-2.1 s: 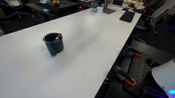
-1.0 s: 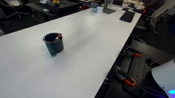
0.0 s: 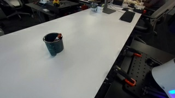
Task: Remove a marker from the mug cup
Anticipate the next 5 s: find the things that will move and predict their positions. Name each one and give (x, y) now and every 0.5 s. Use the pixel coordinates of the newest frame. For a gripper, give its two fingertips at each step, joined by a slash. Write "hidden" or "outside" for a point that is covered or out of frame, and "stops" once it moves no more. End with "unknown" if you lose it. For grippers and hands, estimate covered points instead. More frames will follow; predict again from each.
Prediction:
gripper: outside (96, 1)/(94, 0) outside outside outside outside outside outside outside (34, 4)/(49, 12) (38, 11)/(52, 18)

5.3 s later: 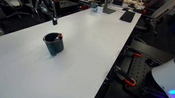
gripper: (42, 18)/(55, 24) (44, 22)/(57, 27) (50, 28)/(61, 32) (52, 30)/(63, 35) (52, 32)/(63, 36) (54, 33)/(65, 37) (57, 36)/(64, 39) (60, 38)/(61, 38) (58, 37)/(62, 39) (57, 37)/(60, 38) (52, 33)/(61, 36)

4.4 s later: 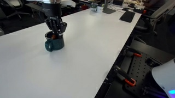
dark teal mug: (55, 41) (55, 41) (55, 41) (55, 41) (55, 41) (54, 41) (55, 41) (56, 42) (58, 42) stops
white marker with brown cap: (54, 40) (55, 39) (55, 39) (56, 39) (55, 39) (55, 39) (56, 39) (56, 39) (58, 38) stops
gripper: (57, 37)/(60, 38) (53, 34)/(60, 37) (49, 31)/(61, 35) (50, 31)/(62, 35) (52, 33)/(63, 37) (56, 36)/(61, 38) (57, 36)/(58, 36) (57, 37)/(60, 38) (55, 34)/(63, 37) (55, 32)/(65, 36) (56, 32)/(67, 35)

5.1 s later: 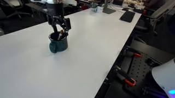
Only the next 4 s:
dark teal mug: (59, 42) (57, 42) (56, 43) (55, 43) (52, 43) stops
white marker with brown cap: (59, 38) (57, 36) (55, 33) (53, 30) (44, 11) (56, 10) (68, 21) (73, 31) (76, 37)
gripper: (56, 32)/(67, 35) (59, 33)/(63, 34) (60, 33)/(62, 34) (54, 23)/(55, 24) (45, 2)/(47, 3) (57, 1)/(59, 2) (70, 14)/(71, 15) (74, 27)/(76, 28) (78, 32)/(79, 33)

